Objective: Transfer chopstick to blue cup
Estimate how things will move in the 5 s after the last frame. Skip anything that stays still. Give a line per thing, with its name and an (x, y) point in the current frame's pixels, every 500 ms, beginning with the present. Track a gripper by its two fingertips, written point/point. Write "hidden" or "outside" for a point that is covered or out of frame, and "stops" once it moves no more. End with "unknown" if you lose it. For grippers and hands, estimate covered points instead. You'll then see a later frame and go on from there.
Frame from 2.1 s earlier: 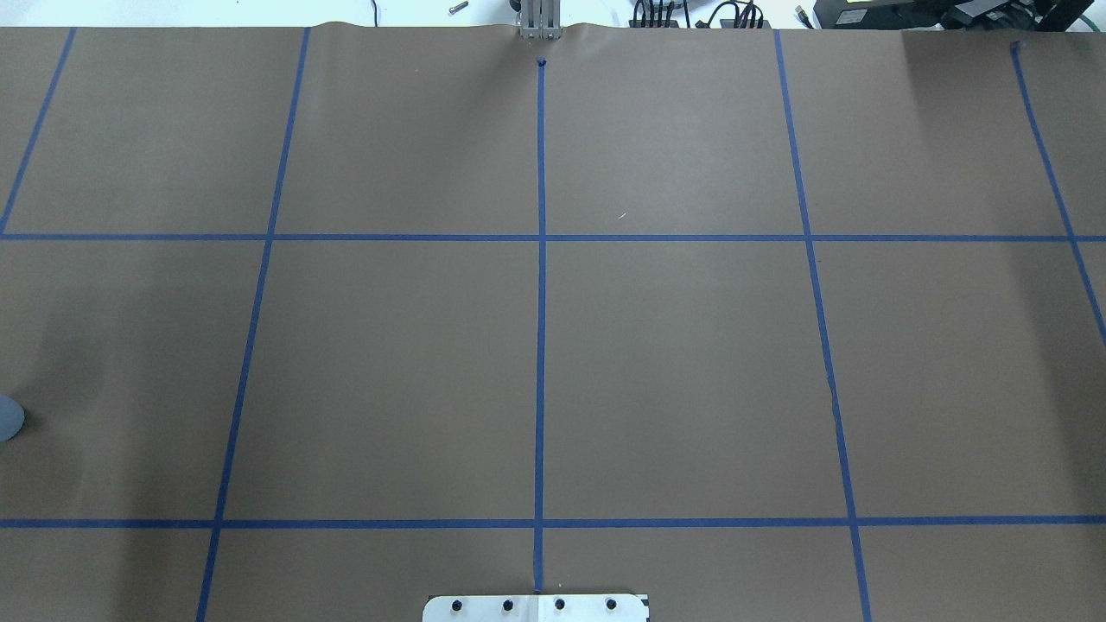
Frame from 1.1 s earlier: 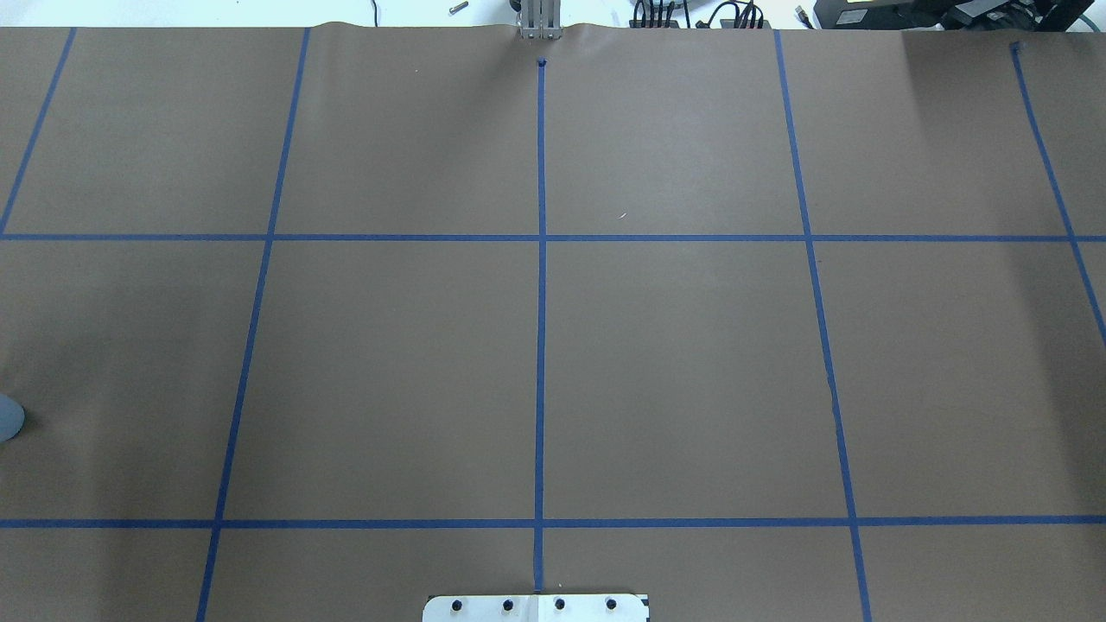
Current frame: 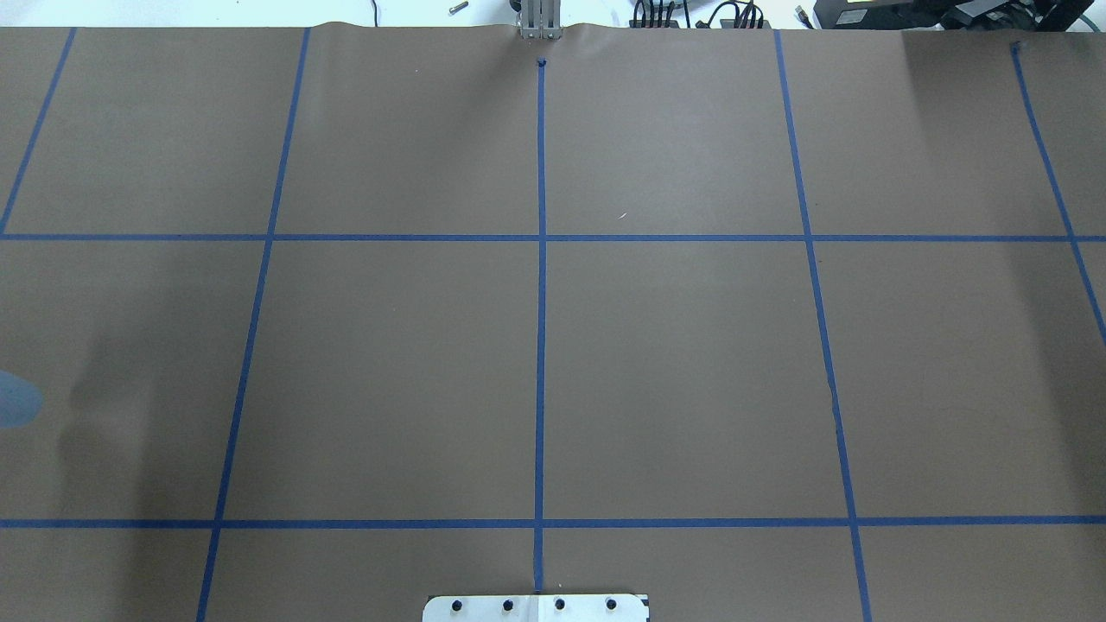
blue cup: (12, 399) (161, 342) (310, 284) (459, 226) (511, 228) (537, 266) (536, 273) stops
robot's left gripper: outside (46, 289)/(50, 288) (301, 248)/(305, 247) (434, 237)/(437, 236) (481, 238)/(484, 237) (506, 274)/(509, 273) (508, 287)/(525, 280) (482, 264)/(542, 241) (380, 221)/(456, 199) (320, 202)/(399, 182) (299, 202)/(379, 181)

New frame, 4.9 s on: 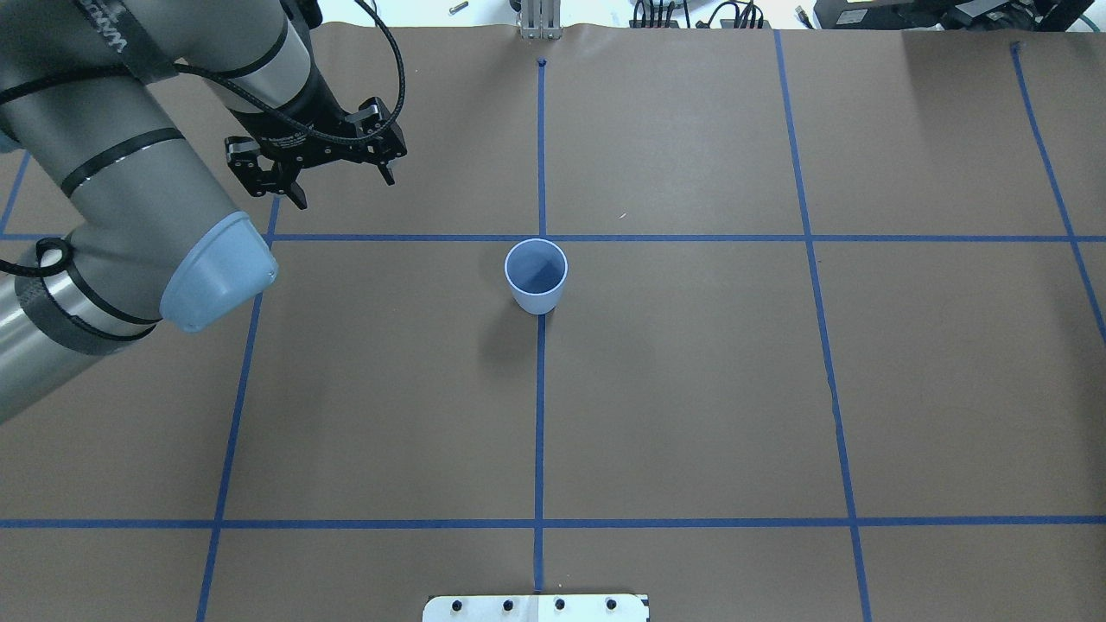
robot's left gripper: (307, 201)/(386, 179) (274, 203)/(356, 183) (258, 203)/(341, 185) (232, 209)/(316, 194) (229, 209)/(313, 194) (228, 209)/(312, 194) (221, 214)/(305, 199) (216, 218)/(300, 203) stops

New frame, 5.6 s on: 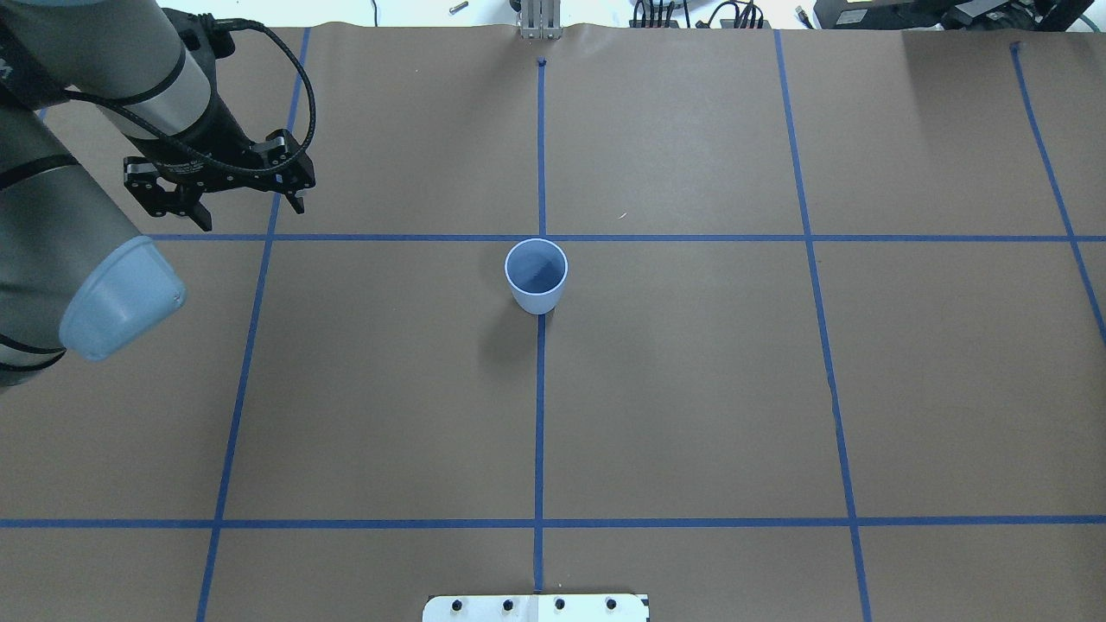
pink chopstick: hidden hidden hidden hidden hidden (978, 112) (852, 145) (703, 172) (610, 163) (531, 156) (534, 168)
robot's left gripper: (213, 223)/(297, 208) (212, 225)/(296, 210) (211, 226)/(295, 211) (184, 194)/(270, 186) (58, 132)/(149, 135) outside outside outside outside stops
robot's right gripper: outside outside outside outside outside (1004, 18)/(1011, 18) (865, 53)/(872, 53) (707, 87)/(715, 87) (605, 82)/(613, 81) (527, 77)/(535, 77) (532, 94)/(539, 94)

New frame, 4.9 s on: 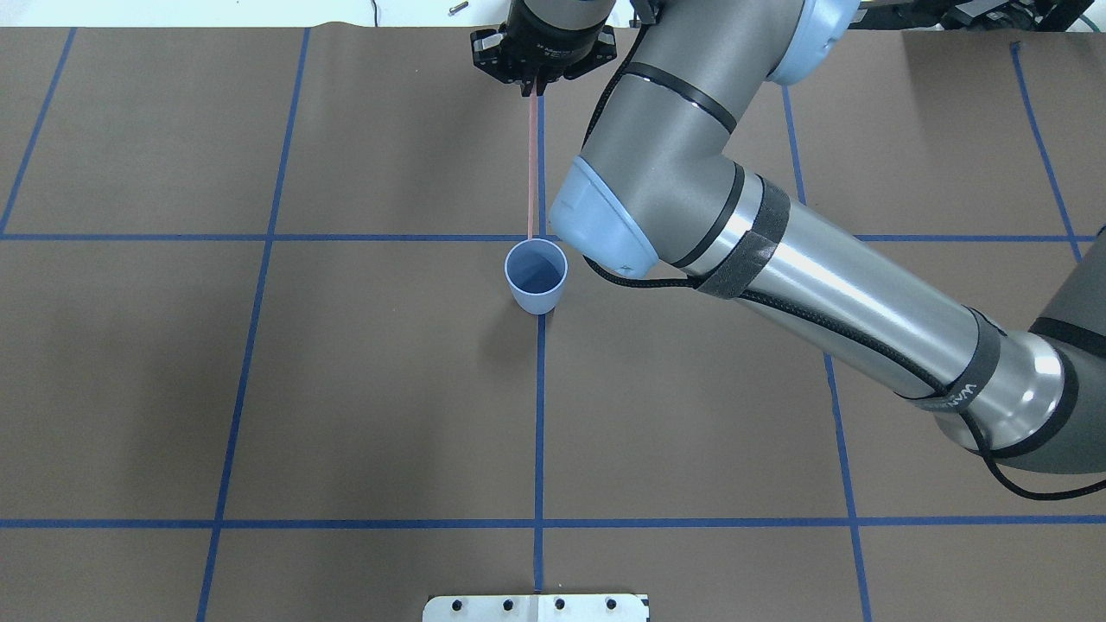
pink chopstick: (532, 164) (538, 180) (539, 206) (538, 228) stops
robot's right gripper: (528, 88)/(535, 88) (531, 124)/(538, 123) (529, 159)/(536, 158) (526, 174)/(536, 172) (490, 170)/(560, 159) (548, 151)/(635, 136) (830, 128)/(915, 99) (1070, 145)/outside outside outside outside

